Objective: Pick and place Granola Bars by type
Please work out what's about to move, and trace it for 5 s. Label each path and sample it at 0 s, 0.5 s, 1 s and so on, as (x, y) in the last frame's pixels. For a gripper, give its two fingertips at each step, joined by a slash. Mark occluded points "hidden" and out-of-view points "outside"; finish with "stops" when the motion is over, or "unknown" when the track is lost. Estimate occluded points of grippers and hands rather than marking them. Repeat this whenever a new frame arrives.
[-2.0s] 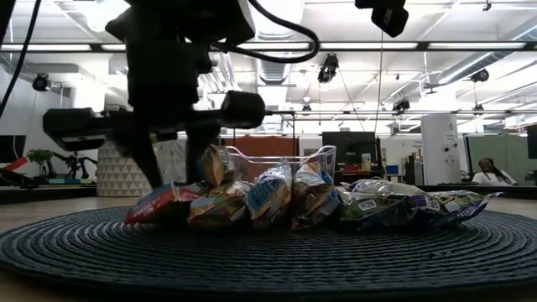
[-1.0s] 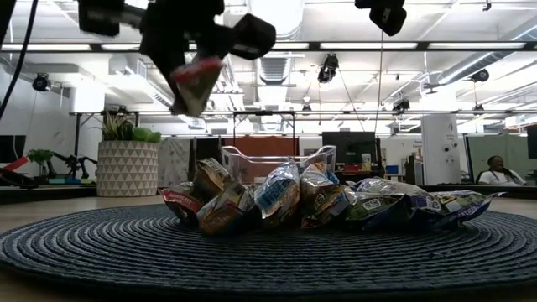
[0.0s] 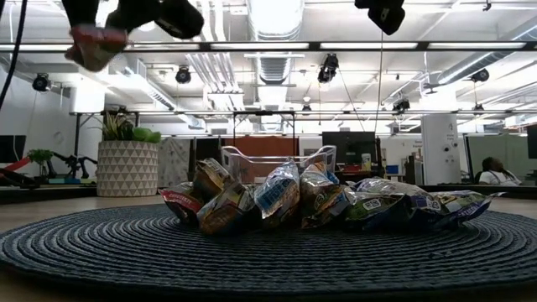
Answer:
red granola bar: (96, 47) (74, 2) hidden hidden hidden hidden hidden hidden hidden hidden hidden
robot's left gripper: (95, 64)/(85, 60) (87, 1)/outside outside outside outside outside outside outside outside outside outside

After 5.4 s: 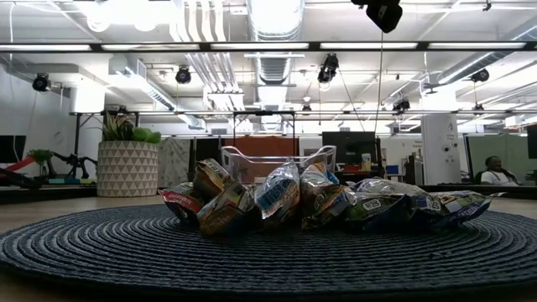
robot's left gripper: outside outside (187, 8)/(187, 8) (178, 3)/(178, 3) (179, 5)/(179, 5) (180, 6)/(180, 6) (180, 6)/(180, 6) (181, 2)/(181, 2) (181, 1)/(181, 1) outside outside
robot's right gripper: outside outside outside (346, 2)/(346, 2) (344, 3)/(344, 3) outside outside outside outside outside outside

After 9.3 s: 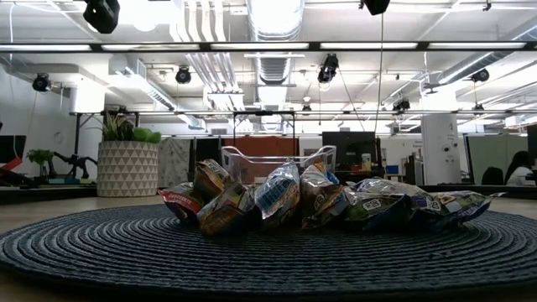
robot's right gripper: outside outside outside outside outside outside outside outside (352, 41)/(352, 41) (373, 53)/(373, 53) (391, 60)/(395, 62)

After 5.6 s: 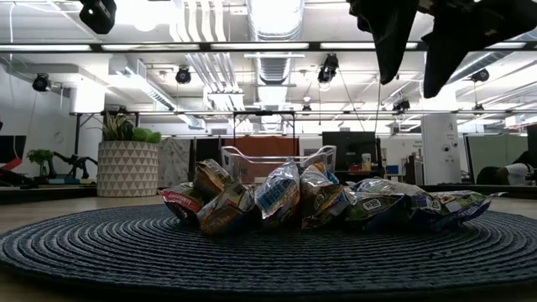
robot's right gripper: (390, 86)/(428, 98) (391, 88)/(428, 101) (394, 94)/(431, 105) (384, 92)/(421, 105) (382, 91)/(420, 104) (369, 87)/(407, 102) (364, 88)/(402, 102) (369, 94)/(406, 108) (374, 104)/(412, 116) (378, 109)/(416, 121) (364, 101)/(402, 117)

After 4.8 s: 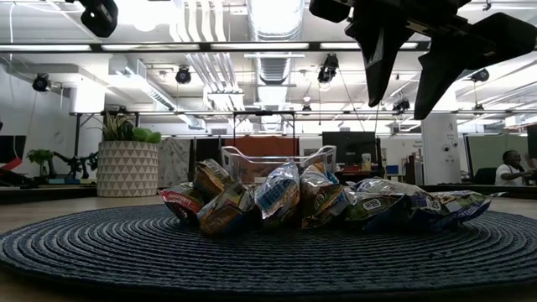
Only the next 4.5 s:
purple granola bar: (453, 207) (453, 207) (453, 207) (453, 207) (453, 207) (455, 207) (470, 206) stops
robot's right gripper: (376, 109)/(415, 120) (351, 93)/(389, 112) (375, 124)/(416, 137) (393, 147)/(433, 157) (378, 136)/(416, 148) (403, 197)/(444, 200) (428, 203)/(466, 201) (423, 219)/(456, 216) (428, 225)/(455, 222) (438, 225)/(448, 224)

